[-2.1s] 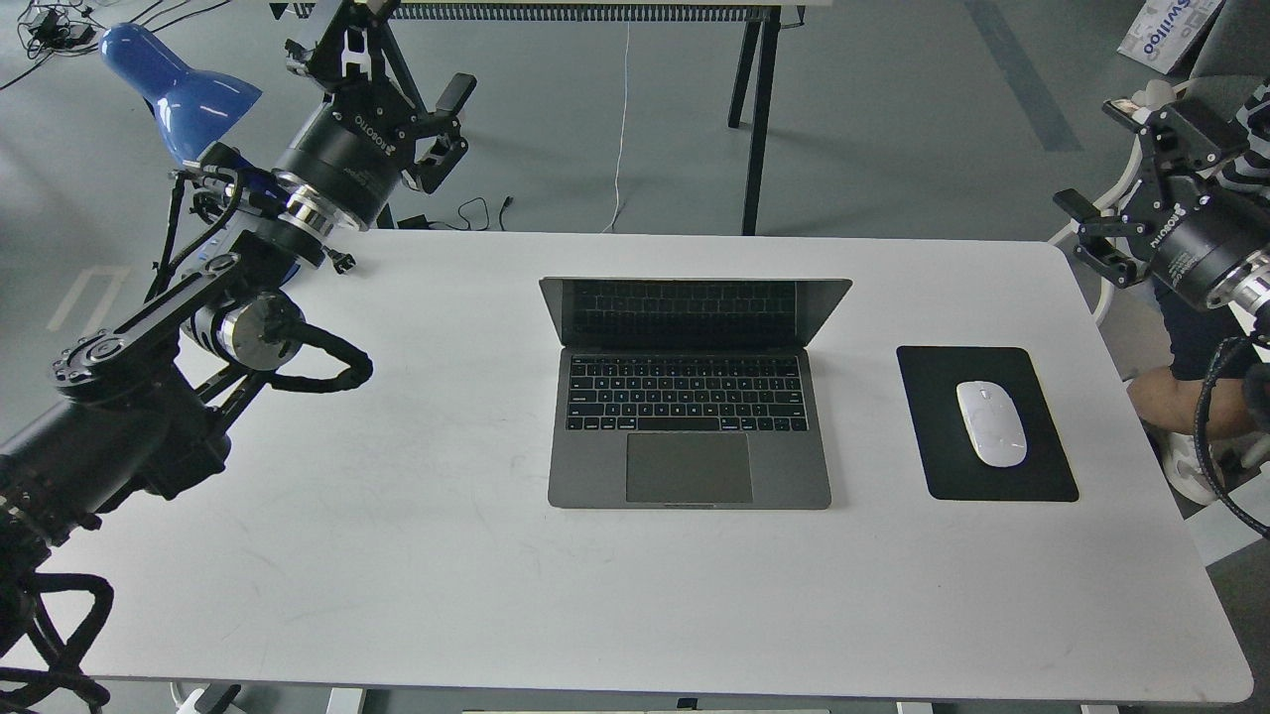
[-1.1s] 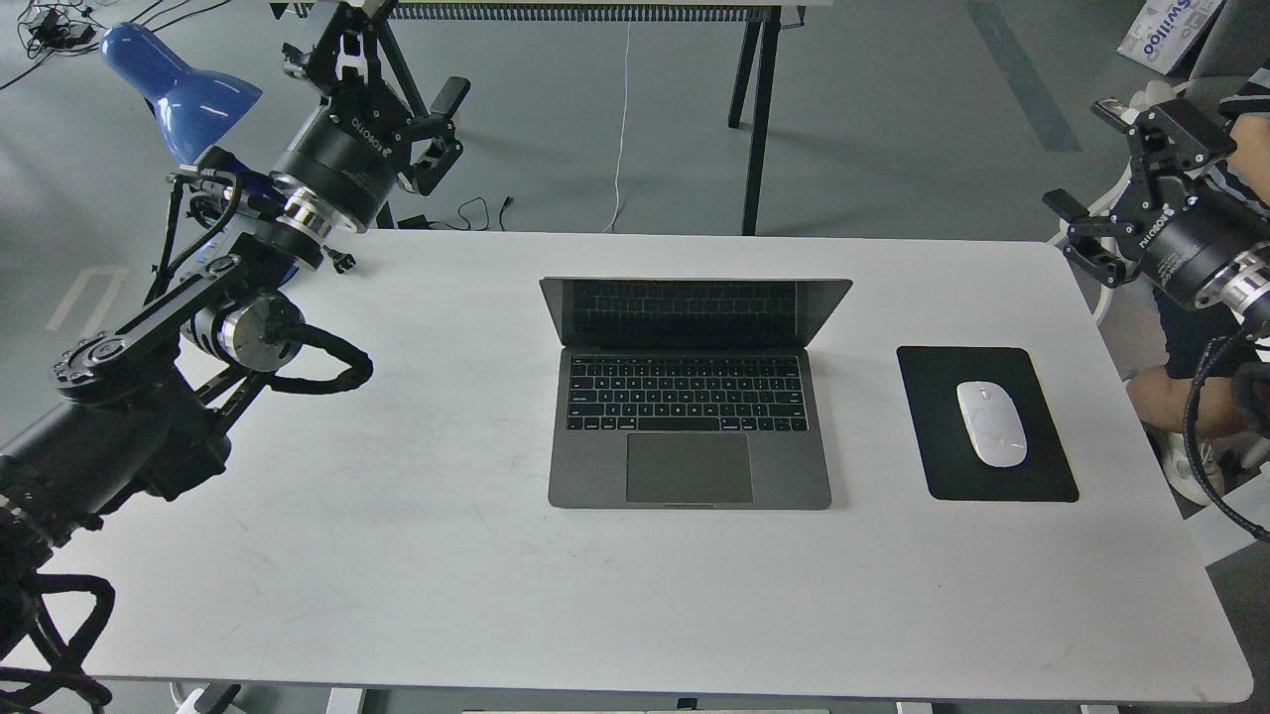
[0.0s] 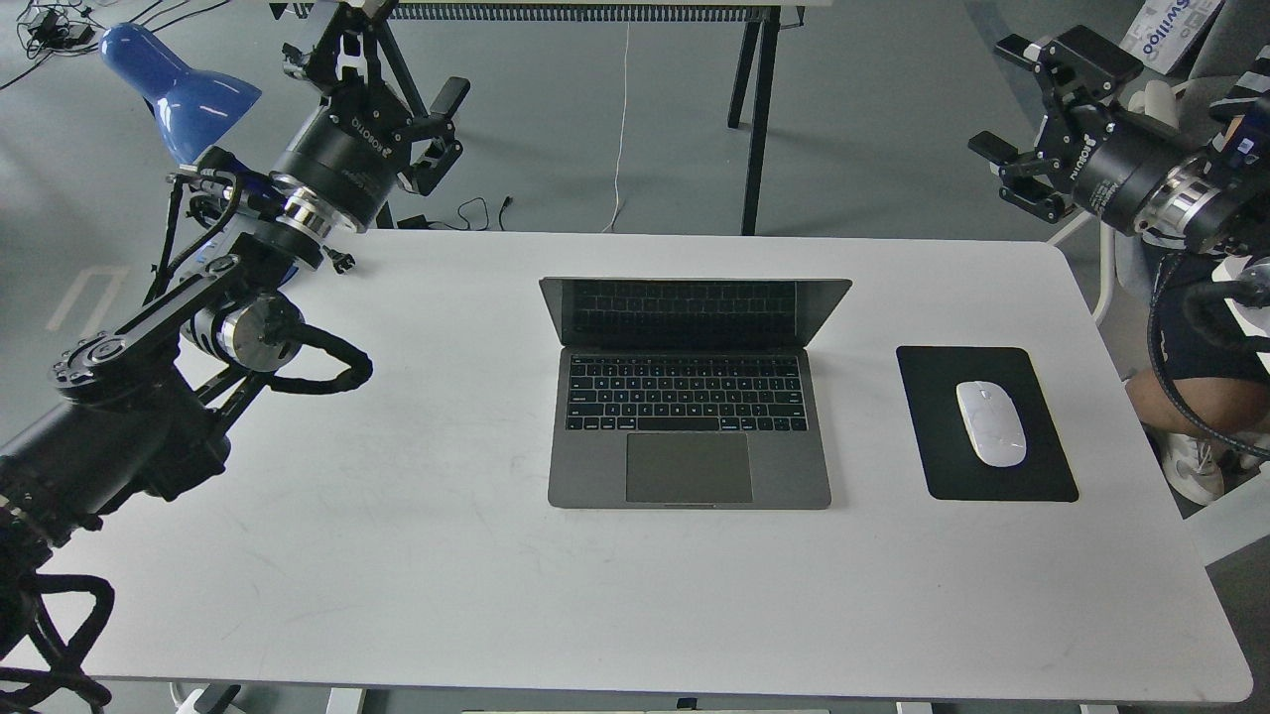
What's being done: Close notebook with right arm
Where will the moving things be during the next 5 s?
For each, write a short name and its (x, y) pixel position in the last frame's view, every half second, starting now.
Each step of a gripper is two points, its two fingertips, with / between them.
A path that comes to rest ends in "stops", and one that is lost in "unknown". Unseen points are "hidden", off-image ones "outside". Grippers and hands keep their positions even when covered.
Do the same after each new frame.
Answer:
grey laptop: (690, 393) (690, 393) (690, 393) (690, 393) (690, 393) (690, 393) (690, 394) (690, 403) (690, 417) stops
robot's right gripper: (998, 44)/(974, 134) (847, 75)/(855, 151) (800, 125)/(818, 193) (784, 147)/(808, 211) (768, 157)/(805, 210) (756, 185)/(795, 235) (745, 209)/(787, 255) (722, 237)/(769, 277) (706, 289)/(758, 320) (703, 321)/(758, 344) (703, 367)/(760, 382)

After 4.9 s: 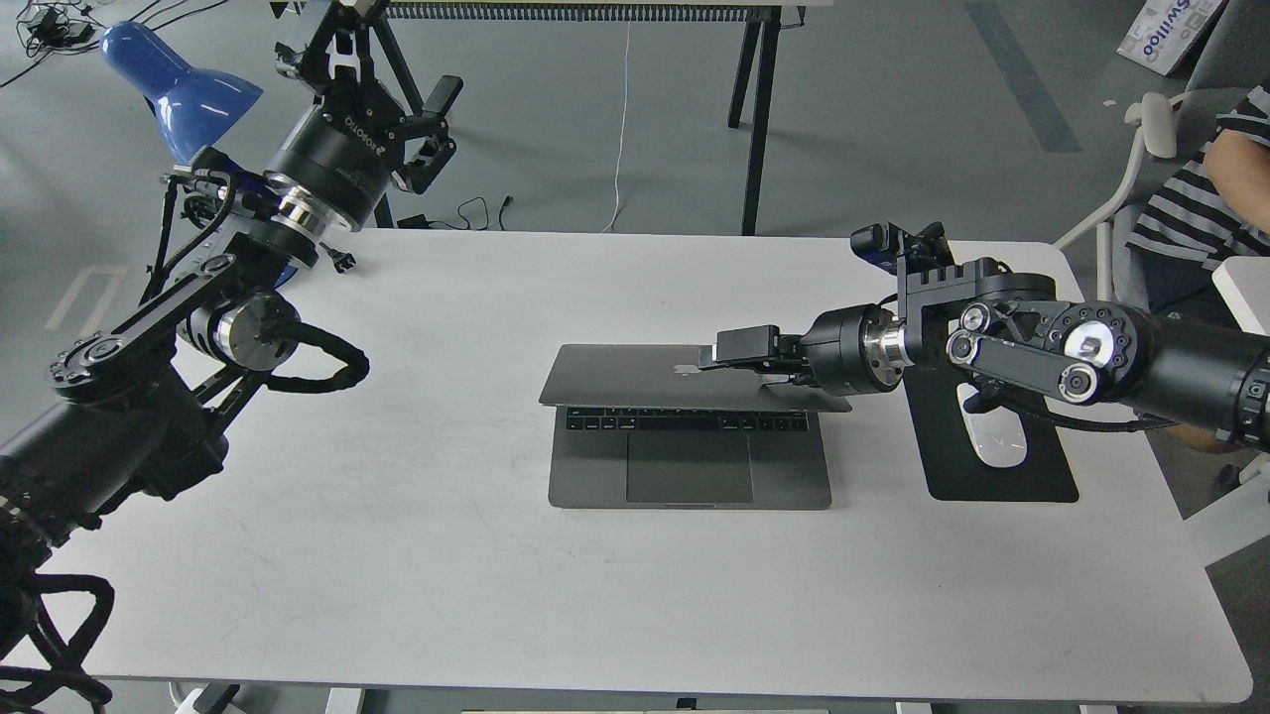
robot's right gripper: (703, 359)/(759, 375) (698, 396)/(755, 410) (691, 441)/(750, 446) (692, 465)/(752, 467) (695, 469)/(755, 469) (695, 482)/(756, 481) (698, 486)/(758, 486) (698, 438)/(758, 442) (707, 279)/(762, 302) (803, 96)/(824, 171) outside/(949, 73)

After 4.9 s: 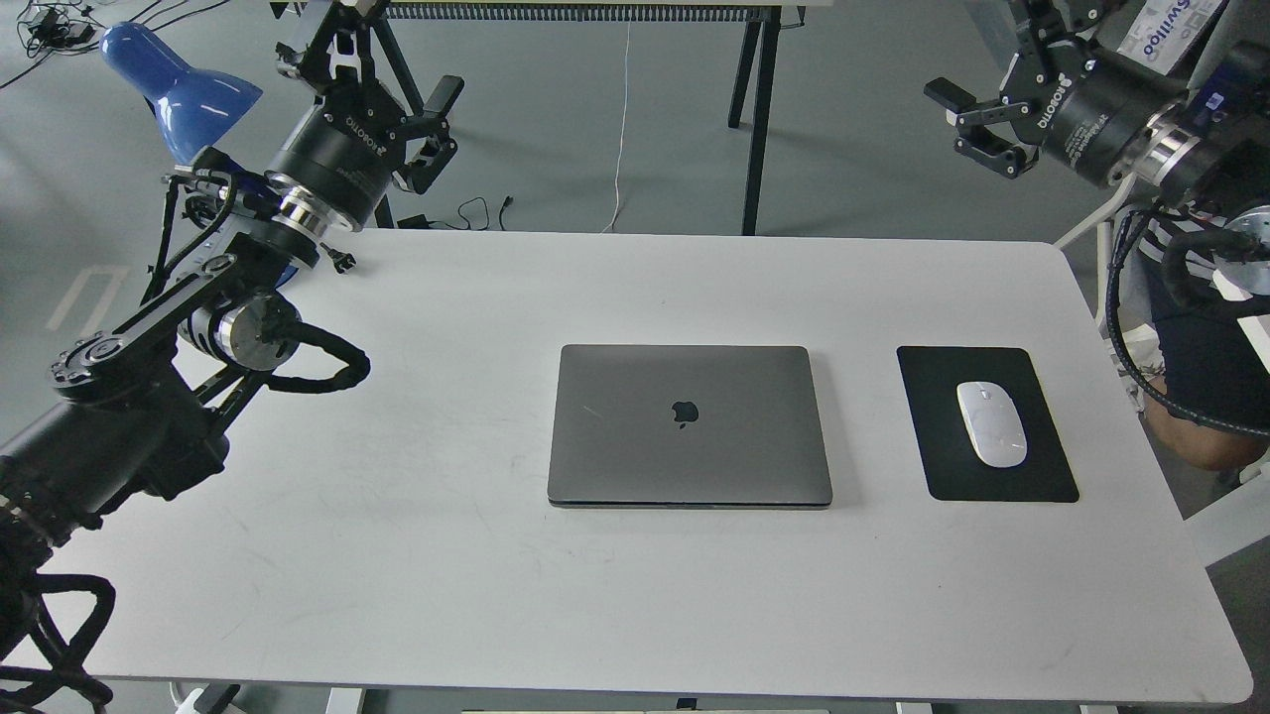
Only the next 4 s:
robot's right gripper: outside/(931, 80) outside/(1074, 69) (1109, 56)/(1025, 143) (1065, 24)/(996, 118) (1000, 23)/(952, 118) outside/(953, 92) outside/(936, 98) outside/(910, 95) (953, 1)/(907, 100)

